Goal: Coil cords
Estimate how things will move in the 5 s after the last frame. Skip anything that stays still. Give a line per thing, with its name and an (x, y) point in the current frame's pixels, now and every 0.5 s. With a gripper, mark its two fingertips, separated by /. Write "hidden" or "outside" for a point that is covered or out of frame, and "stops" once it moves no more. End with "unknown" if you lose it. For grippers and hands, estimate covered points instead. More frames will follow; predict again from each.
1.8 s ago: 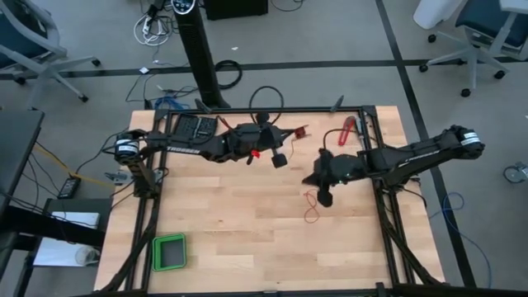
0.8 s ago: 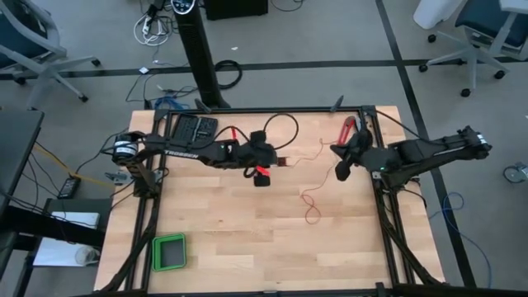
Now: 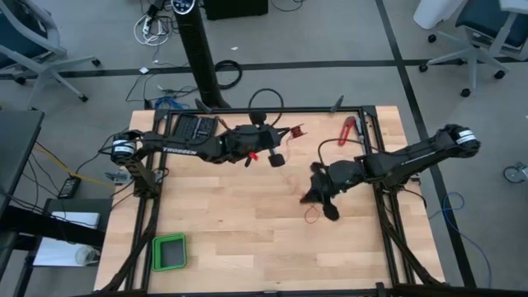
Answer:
small wire spool: (296, 131) (276, 155) (266, 174) (299, 165) (299, 130) (276, 145) (290, 147) (305, 149) (301, 141) (281, 154) (283, 182)
thin red wire: (303, 187) (303, 190) (312, 180) (313, 189) (300, 187) (304, 191) (306, 190) (308, 189) (301, 189) (304, 183) (311, 183)
robot's left gripper: (289, 130)/(289, 130) (270, 153)/(270, 153) (260, 169)/(260, 169) (293, 160)/(293, 160) (292, 128)/(292, 128) (270, 142)/(270, 143) (273, 181)/(273, 181) (303, 161)/(303, 161) (294, 128)/(294, 128) (274, 151)/(274, 151) (272, 186)/(272, 186)
robot's right gripper: (301, 203)/(301, 203) (311, 188)/(311, 187) (330, 143)/(330, 143) (321, 170)/(321, 170) (296, 199)/(296, 199) (314, 194)/(314, 194) (333, 144)/(333, 144) (321, 156)/(321, 156) (298, 191)/(298, 191) (315, 176)/(315, 175) (328, 146)/(328, 146)

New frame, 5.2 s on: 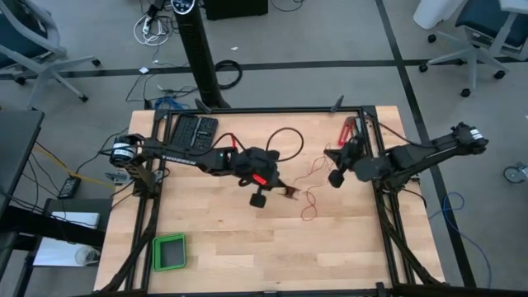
small wire spool: (290, 192) (286, 184) (282, 176) (284, 169) (308, 163) (294, 147) (287, 159) (291, 179) (307, 159) (297, 150) (276, 165)
thin red wire: (313, 185) (312, 184) (312, 182) (310, 183) (306, 189) (301, 186) (305, 184) (313, 185) (308, 190) (304, 185) (309, 179)
robot's left gripper: (285, 186)/(285, 187) (301, 142)/(302, 142) (282, 143)/(282, 143) (276, 174)/(276, 174) (302, 158)/(302, 159) (289, 133)/(290, 133) (270, 152)/(270, 152) (286, 182)/(286, 182) (302, 149)/(302, 149) (293, 147)/(293, 147) (264, 162)/(264, 163)
robot's right gripper: (325, 152)/(325, 152) (299, 174)/(299, 174) (300, 175)/(300, 174) (327, 146)/(327, 146) (311, 159)/(311, 159) (295, 177)/(295, 177) (313, 154)/(313, 154) (331, 143)/(331, 143) (308, 162)/(308, 162) (294, 174)/(294, 173) (325, 145)/(325, 145)

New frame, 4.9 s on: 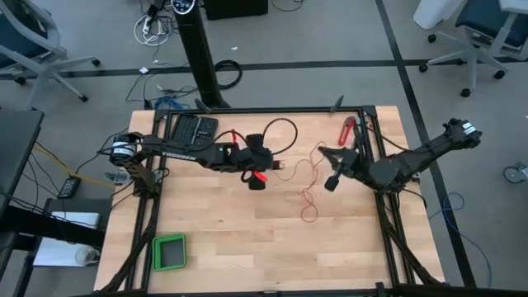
small wire spool: (276, 165) hidden (288, 175) (300, 148) (301, 142) (301, 142) (302, 144) (303, 144) (292, 138) (293, 144) (297, 154)
thin red wire: (307, 180) (314, 184) (312, 192) (308, 191) (309, 190) (309, 190) (310, 192) (310, 193) (308, 190) (310, 190) (314, 191)
robot's left gripper: (270, 161)/(270, 161) (258, 181)/(258, 181) (289, 171)/(289, 172) (293, 140)/(293, 140) (294, 139)/(294, 140) (294, 141)/(294, 141) (295, 141)/(295, 142) (295, 141)/(295, 141) (287, 133)/(287, 134) (267, 144)/(267, 144) (290, 151)/(290, 152)
robot's right gripper: (320, 148)/(320, 147) (327, 149)/(327, 149) (320, 174)/(321, 173) (307, 180)/(310, 172) (294, 173)/(298, 166) (297, 172)/(300, 166) (298, 171)/(301, 167) (295, 167)/(295, 166) (291, 177)/(291, 177) (310, 158)/(310, 158) (322, 162)/(322, 162)

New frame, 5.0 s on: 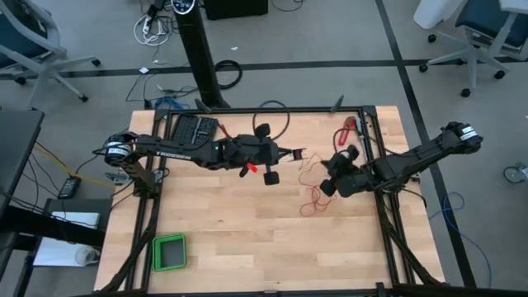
small wire spool: (297, 154) (300, 153) (288, 163) (283, 174) (282, 171) (281, 159) (281, 146) (282, 141) (281, 144) (274, 153) (260, 156)
thin red wire: (314, 191) (308, 188) (311, 191) (305, 195) (305, 195) (306, 193) (306, 189) (308, 188) (310, 187) (310, 184) (309, 179)
robot's left gripper: (290, 151)/(290, 152) (294, 150)/(294, 150) (283, 159)/(283, 160) (277, 171)/(277, 171) (278, 171)/(278, 171) (274, 156)/(274, 156) (274, 142)/(274, 143) (275, 139)/(275, 139) (275, 139)/(275, 139) (267, 155)/(267, 155) (253, 153)/(253, 154)
robot's right gripper: (322, 162)/(322, 162) (302, 193)/(302, 192) (320, 186)/(321, 183) (306, 177)/(309, 168) (294, 174)/(295, 166) (303, 177)/(305, 170) (299, 184)/(301, 176) (289, 183)/(292, 176) (289, 180)/(289, 179) (315, 164)/(315, 164) (314, 158)/(314, 158)

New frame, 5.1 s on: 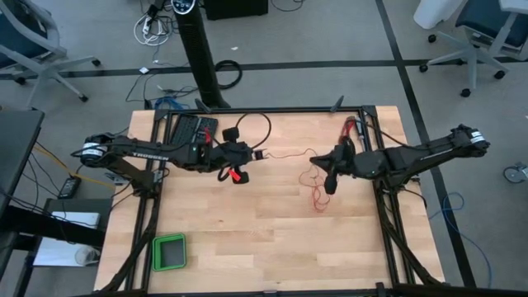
small wire spool: (259, 155) (266, 152) (276, 143) (283, 138) (285, 136) (288, 136) (290, 136) (291, 137) (291, 136) (287, 139) (283, 142)
robot's left gripper: (252, 152)/(253, 152) (261, 150)/(261, 150) (273, 144)/(273, 144) (277, 137)/(277, 137) (277, 137)/(278, 137) (279, 136)/(279, 136) (284, 137)/(284, 138) (285, 137)/(285, 137) (285, 136)/(286, 136) (284, 144)/(284, 144) (275, 144)/(275, 145)
robot's right gripper: (311, 159)/(311, 159) (296, 157)/(296, 157) (279, 164)/(279, 164) (274, 183)/(274, 183) (281, 182)/(281, 175) (289, 172)/(291, 163) (290, 168)/(293, 161) (290, 166)/(293, 159) (294, 160)/(294, 160) (322, 145)/(322, 145) (322, 132)/(322, 132)

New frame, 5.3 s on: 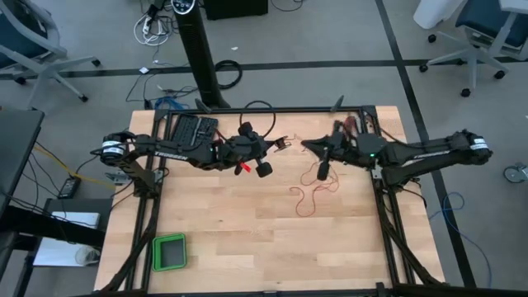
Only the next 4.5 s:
small wire spool: (280, 144) (282, 139) (284, 138) (283, 135) (285, 132) (285, 135) (282, 141) (280, 142) (280, 137) (284, 137)
thin red wire: (313, 181) (309, 184) (303, 186) (302, 186) (302, 186) (305, 184) (309, 181) (310, 181) (305, 185) (304, 186)
robot's left gripper: (274, 143)/(274, 143) (275, 141)/(275, 141) (277, 140)/(278, 140) (277, 136)/(277, 137) (281, 135)/(281, 135) (278, 132)/(278, 132) (275, 142)/(275, 142) (272, 142)/(272, 142) (273, 138)/(273, 138) (279, 138)/(279, 138)
robot's right gripper: (302, 142)/(302, 142) (276, 150)/(276, 150) (282, 151)/(282, 151) (283, 157)/(283, 157) (283, 153)/(283, 153) (301, 156)/(301, 156) (315, 142)/(315, 142) (298, 136)/(298, 136) (276, 144)/(276, 144) (278, 149)/(278, 149)

